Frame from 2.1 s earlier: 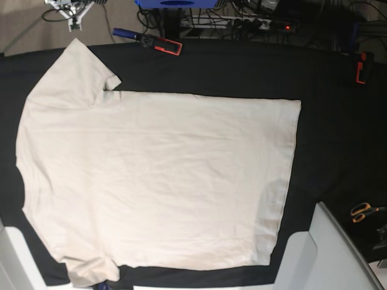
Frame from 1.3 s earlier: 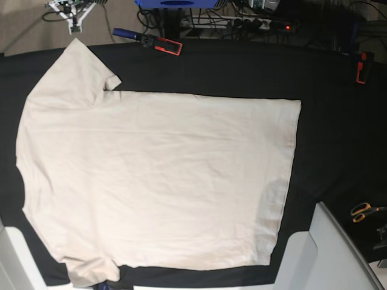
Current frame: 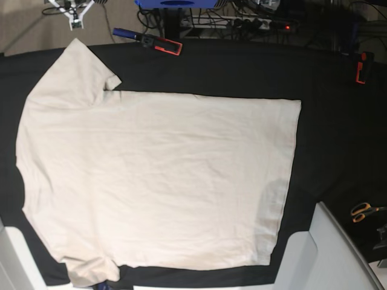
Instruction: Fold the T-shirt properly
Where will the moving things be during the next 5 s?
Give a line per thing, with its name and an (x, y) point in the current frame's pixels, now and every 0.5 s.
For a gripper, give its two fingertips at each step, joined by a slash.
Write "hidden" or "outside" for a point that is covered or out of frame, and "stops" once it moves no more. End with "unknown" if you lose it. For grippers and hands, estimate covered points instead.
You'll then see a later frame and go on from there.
robot's left gripper: outside outside (279, 20)/(279, 20) (310, 58)/(310, 58) (330, 72)/(328, 73) (333, 75)/(330, 75) (333, 75)/(330, 75) (333, 73)/(320, 76) (328, 84)/(314, 93) (308, 104)/(293, 113) (294, 112)/(286, 116)
robot's right gripper: (83, 6)/(83, 6) (79, 11)/(79, 11) (52, 39)/(52, 39) (67, 90)/(51, 87) (51, 93)/(37, 86) (58, 75)/(46, 66) (72, 76)/(59, 69) (67, 72)/(67, 72) stops

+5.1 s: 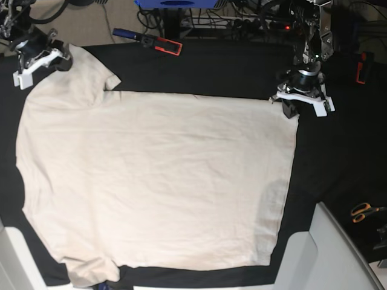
cream T-shirt: (151, 172) (151, 172) (151, 175) (151, 179) (151, 193) (150, 196) (149, 199) (149, 201) (149, 203) (149, 206) (149, 208)
robot's left gripper: (293, 114)/(289, 116) (291, 112)/(290, 112) (290, 120)/(289, 121) (286, 130)/(286, 131) (285, 150)/(284, 150) (275, 156)/(274, 156) (277, 164)/(276, 165) (276, 171)/(275, 172) (277, 177)/(276, 178) (278, 184)/(277, 185) (279, 191)/(278, 191)
robot's right gripper: (66, 72)/(65, 72) (67, 72)/(66, 72) (54, 105)/(53, 105) (39, 132)/(39, 132) (39, 159)/(38, 159) (51, 177)/(51, 177) (51, 187)/(51, 187) (51, 194)/(50, 194) (49, 200)/(48, 200) (47, 207)/(46, 206) (45, 210)/(45, 210)

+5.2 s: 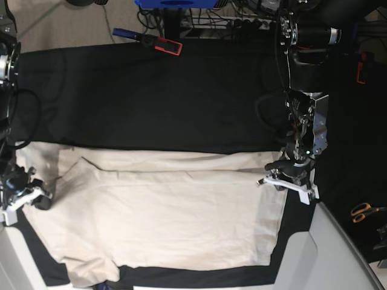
robot's left gripper: (280, 189)/(279, 189) (280, 195)/(279, 196) (307, 209)/(278, 226) (315, 131)/(283, 141) (304, 118)/(273, 128) (303, 116)/(271, 126) (303, 116)/(272, 126) (303, 119)/(271, 129) (300, 132)/(278, 153) (300, 147)/(279, 169) (299, 155)/(278, 179)
robot's right gripper: (46, 211)/(45, 210) (47, 209)/(47, 209) (49, 230)/(31, 219) (15, 152)/(8, 139) (25, 156)/(24, 141) (20, 159)/(19, 144) (26, 167)/(26, 151) (25, 157)/(25, 155) stops

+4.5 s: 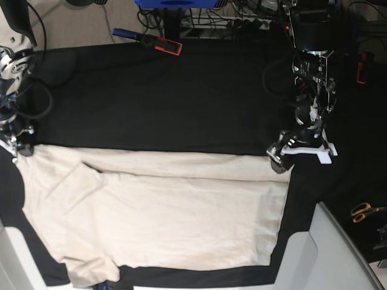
cream T-shirt: (149, 209) (149, 209) (149, 209) (149, 209) (149, 209) (149, 209) (149, 209) (149, 209) (146, 206) (144, 202) (143, 186)
robot's left gripper: (300, 147)/(279, 169) (299, 155)/(278, 179) (298, 160)/(278, 184) (290, 163)/(270, 183) (287, 161)/(276, 173) (288, 163)/(277, 176) (287, 163)/(277, 175) (286, 163)/(285, 165) (285, 162)/(284, 163) (280, 149)/(279, 150) (285, 129)/(284, 129)
robot's right gripper: (25, 155)/(25, 154) (25, 155)/(25, 154) (25, 155)/(25, 154) (25, 155)/(25, 154) (25, 155)/(25, 154) (25, 154)/(25, 154) (25, 154)/(25, 154) (25, 153)/(25, 152) (25, 153)/(25, 152) (15, 142)/(15, 142) (13, 132)/(13, 132)

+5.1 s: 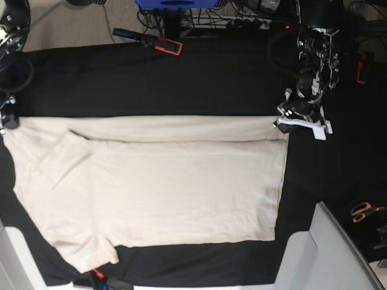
cream T-shirt: (143, 182) (144, 164) (147, 146) (148, 142) (148, 140) stops
robot's left gripper: (286, 127)/(285, 128) (288, 108)/(287, 109) (300, 89)/(299, 90) (300, 85)/(299, 85) (300, 79)/(299, 79) (300, 80)/(299, 80) (300, 80)/(299, 81) (307, 75)/(297, 81) (336, 56)/(328, 65) (361, 78)/(353, 87) (306, 97)/(306, 97)
robot's right gripper: (11, 130)/(11, 129) (8, 112)/(8, 111) (12, 93)/(12, 93) (16, 88)/(16, 87) (16, 88)/(16, 88) (16, 80)/(16, 80) (17, 77)/(17, 77) (14, 84)/(11, 69) (12, 79)/(10, 64) outside (34, 88)/(34, 88)

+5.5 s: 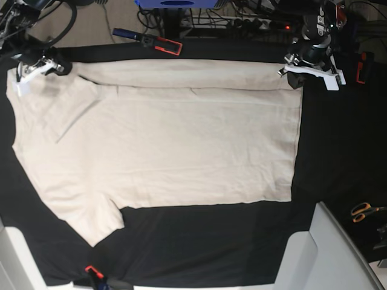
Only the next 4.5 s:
robot's left gripper: (295, 86)/(295, 86) (298, 83)/(298, 83) (300, 85)/(299, 85) (306, 107)/(305, 107) (320, 122)/(320, 122) (324, 123)/(323, 123) (323, 129)/(323, 129) (328, 167)/(317, 174) (312, 164)/(301, 173) (300, 165)/(288, 171)
robot's right gripper: (66, 76)/(65, 76) (75, 82)/(74, 82) (50, 75)/(50, 75) (29, 163)/(21, 160) (35, 170)/(17, 161) (27, 170)/(6, 160) (26, 161)/(15, 156) (22, 157)/(21, 157) stops

